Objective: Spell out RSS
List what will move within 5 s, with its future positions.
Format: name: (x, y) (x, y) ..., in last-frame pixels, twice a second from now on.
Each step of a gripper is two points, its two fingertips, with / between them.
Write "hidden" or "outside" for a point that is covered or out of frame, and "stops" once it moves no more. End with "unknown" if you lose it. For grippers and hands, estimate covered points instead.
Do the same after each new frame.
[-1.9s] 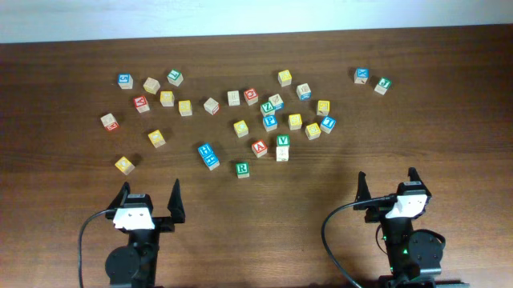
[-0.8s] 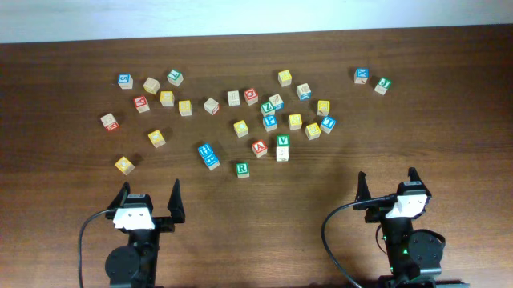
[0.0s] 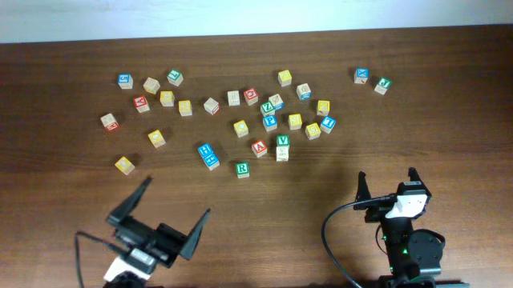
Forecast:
green R block: (243, 170) (243, 170) (243, 170) (243, 170) (243, 170) (243, 170) (239, 179) (235, 189) (235, 196) (235, 202) (235, 202)
robot's left gripper: (156, 180)/(206, 208) (150, 115)/(196, 132) (151, 131)/(193, 121) (187, 160)/(225, 145) (223, 175)/(249, 170) (235, 170)/(248, 169) (236, 176)/(244, 175) (221, 207)/(230, 207) (230, 204)/(241, 204) (221, 189)/(245, 188) (130, 138)/(169, 120)

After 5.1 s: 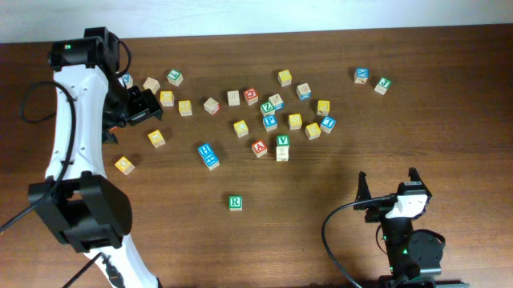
yellow S block: (185, 108) (185, 108) (185, 108) (185, 108) (185, 108) (185, 108) hidden (251, 171) (253, 181) (256, 197) (256, 200)
robot's left gripper: (121, 139)/(159, 120) (136, 124)/(173, 109) (139, 118)/(174, 103) (165, 98)/(196, 89) (172, 106)/(197, 104) (179, 104)/(192, 104) (182, 106)/(190, 106) (196, 118)/(204, 116) (255, 198)/(263, 198) (250, 200)/(260, 199) (246, 201)/(267, 200)

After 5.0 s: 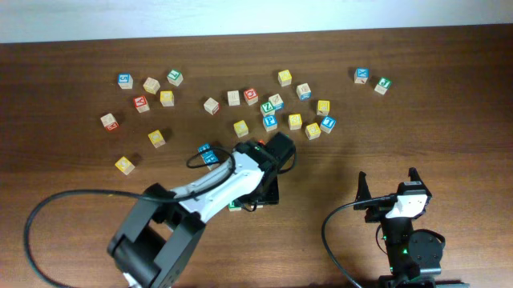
yellow S block: (295, 122) (295, 122) (295, 122) (295, 122) (295, 122) (295, 122) (295, 122) hidden (317, 156) (288, 188) hidden
robot's left gripper: (246, 201)/(267, 200) (112, 161)/(148, 131) (83, 179)/(116, 144) stops
robot's right gripper: (362, 174)/(404, 171) (363, 172)/(405, 170) (361, 153)/(405, 132) (300, 101)/(322, 105) (282, 115)/(307, 111) (281, 119)/(302, 116) (286, 119)/(298, 118) (289, 120)/(295, 119) (304, 130)/(310, 130) (275, 193)/(281, 193) (271, 197)/(279, 196)

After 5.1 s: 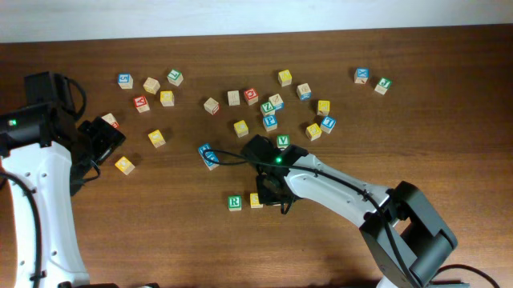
yellow S block: hidden (278, 198) (278, 198) (278, 198) (278, 198) (276, 198) (272, 199) (270, 199) stops
robot's left gripper: (83, 179)/(116, 144) (83, 179)/(116, 144) (83, 179)/(116, 144) (167, 189)/(168, 189) (202, 203)/(202, 203) (221, 203)/(221, 203) (231, 203)/(231, 203) (233, 202)/(233, 202) (216, 204)/(216, 204) (243, 226)/(243, 226) (243, 216)/(243, 216)
robot's right gripper: (272, 196)/(280, 195) (268, 196)/(284, 195) (334, 155)/(357, 156) (323, 177)/(326, 177) (309, 189)/(309, 189) (289, 197)/(290, 197) (281, 199)/(281, 199) (275, 199)/(275, 199) (282, 199)/(283, 199) (312, 181)/(313, 181) (320, 180)/(320, 180)

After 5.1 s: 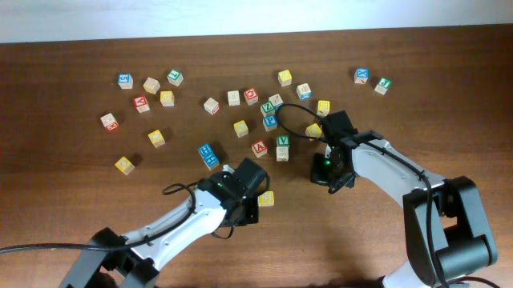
robot's left gripper: (243, 215)/(243, 215) (243, 213)/(243, 213) (238, 216)/(238, 216) (229, 198)/(229, 198) (233, 199)/(233, 199) (161, 196)/(192, 180) (154, 198)/(189, 178) stops
robot's right gripper: (320, 180)/(321, 180) (320, 180)/(321, 180) (320, 183)/(320, 183) (284, 191)/(284, 191) (277, 191)/(277, 191) (329, 168)/(330, 168) (342, 199)/(385, 206) (357, 205)/(401, 211) (394, 211)/(436, 216) (388, 187)/(431, 194) (365, 170)/(406, 167)

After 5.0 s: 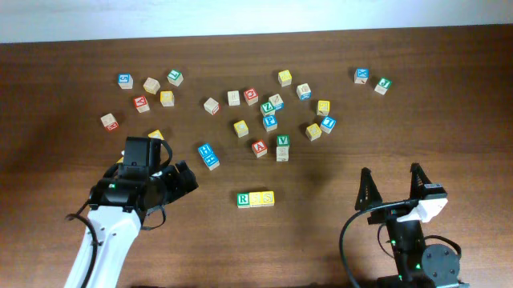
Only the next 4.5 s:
robot's left gripper: (154, 198)/(189, 178) (154, 198)/(189, 178) (154, 198)/(189, 178) (154, 198)/(189, 178) (154, 198)/(189, 178) (154, 198)/(189, 178) (154, 198)/(189, 178) (147, 181)/(185, 166) (135, 202)/(177, 194) (133, 200)/(179, 202)
robot's right gripper: (365, 170)/(406, 167) (354, 171)/(395, 163) (352, 176)/(392, 171) stops

